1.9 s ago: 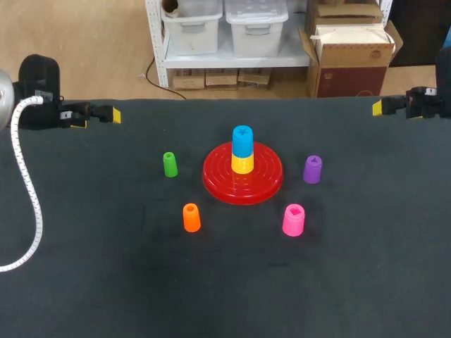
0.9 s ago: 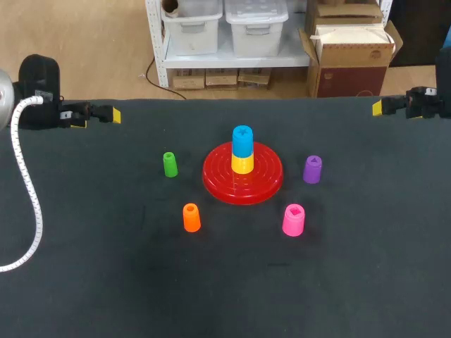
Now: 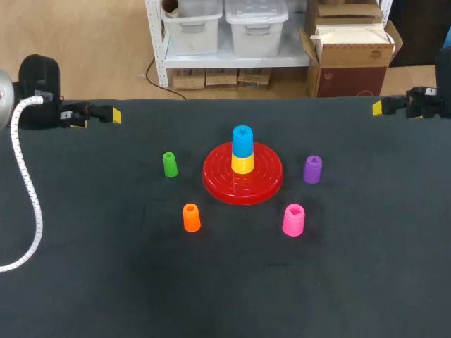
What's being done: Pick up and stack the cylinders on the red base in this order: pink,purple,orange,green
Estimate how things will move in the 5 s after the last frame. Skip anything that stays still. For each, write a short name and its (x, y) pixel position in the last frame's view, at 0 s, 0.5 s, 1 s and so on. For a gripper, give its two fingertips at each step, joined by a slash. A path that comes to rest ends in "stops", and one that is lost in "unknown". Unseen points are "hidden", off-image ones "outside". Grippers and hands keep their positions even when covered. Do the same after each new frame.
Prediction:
robot's left gripper: (85, 122)/(117, 118) (98, 114)/(129, 120) (96, 126)/(115, 150) (107, 122)/(107, 158) (111, 122)/(96, 164) (113, 121)/(95, 161) (127, 124)/(113, 160) (126, 129)/(113, 164) (120, 140)/(110, 174) (113, 141)/(110, 170) (123, 137)/(124, 162)

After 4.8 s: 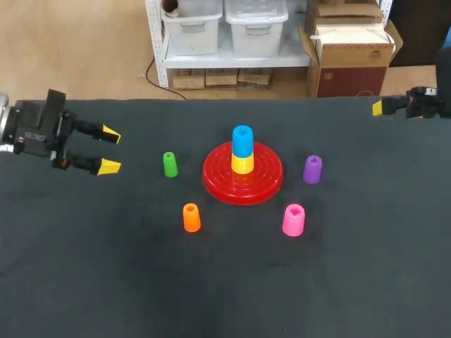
robot's right gripper: (375, 112)/(407, 114) (375, 112)/(407, 114) (375, 112)/(407, 114) (318, 144)/(352, 139) (283, 182)/(324, 178) (272, 205)/(316, 198) (276, 215)/(316, 211) (283, 213)/(304, 211) (281, 218)/(309, 216) (295, 218)/(299, 217) (293, 217)/(305, 216)

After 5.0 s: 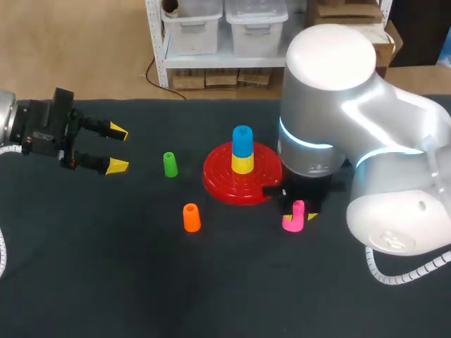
pink cylinder: (294, 216) (295, 218) (295, 220) (294, 196) (293, 173) (292, 149) (260, 115) (254, 119) (248, 122) (243, 125) (242, 126)
robot's right gripper: (293, 217)/(305, 216) (275, 214)/(319, 212) (288, 214)/(307, 213) (280, 214)/(313, 211) (287, 214)/(305, 213) (285, 142)/(302, 137) (254, 110)/(266, 102) (244, 113)/(256, 105) (238, 116)/(251, 108) (237, 125)/(249, 116) (229, 117)/(254, 101)

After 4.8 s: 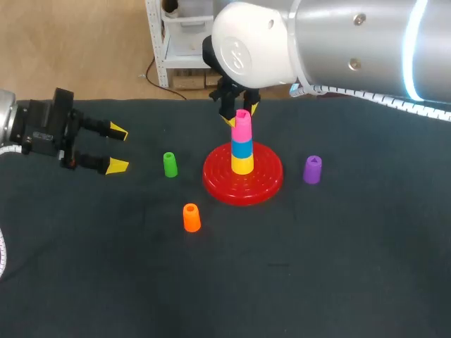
purple cylinder: (313, 170) (313, 170) (313, 170) (313, 170) (313, 170) (313, 170) (311, 162) (309, 150) (306, 138) (276, 100) (256, 99)
robot's right gripper: (232, 123)/(247, 113) (240, 107)/(276, 88) (292, 143)/(329, 128) (299, 161)/(334, 151) (301, 162)/(331, 154) (305, 163)/(326, 158) (297, 164)/(329, 156) (304, 166)/(325, 161) (305, 141)/(318, 136) (271, 90)/(280, 82) (252, 93)/(257, 85)

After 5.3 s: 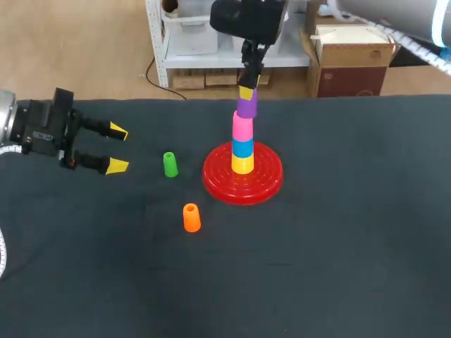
orange cylinder: (192, 218) (192, 218) (192, 218) (192, 218) (192, 218) (192, 218) (192, 218) (192, 218) (192, 218) (192, 218) (197, 178)
robot's right gripper: (246, 97)/(250, 89) (239, 100)/(243, 92) (240, 102)/(245, 94) (237, 89)/(248, 67) (188, 126)/(203, 95) (187, 139)/(205, 110) (184, 178)/(198, 147) (175, 222)/(192, 189) (177, 228)/(198, 198) (182, 226)/(197, 201) (187, 208)/(192, 199)

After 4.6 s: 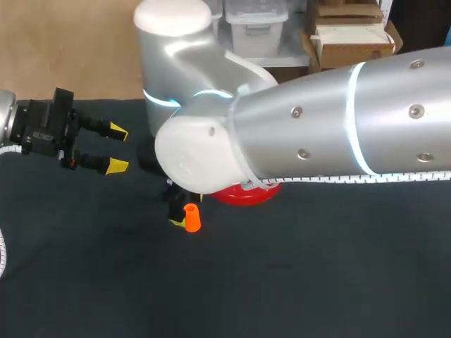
orange cylinder: (192, 218) (198, 168) (212, 117) (239, 84) (244, 84) (243, 87) (243, 88) (244, 87) hidden hidden hidden
robot's right gripper: (182, 224)/(196, 201) (185, 196)/(191, 187) (212, 105)/(217, 95) (238, 74)/(242, 65) (243, 77)/(247, 69) (241, 76)/(245, 68) (244, 82)/(247, 76) (198, 75)/(209, 52) (161, 139)/(171, 112) (165, 162)/(178, 137) (161, 165)/(172, 138)

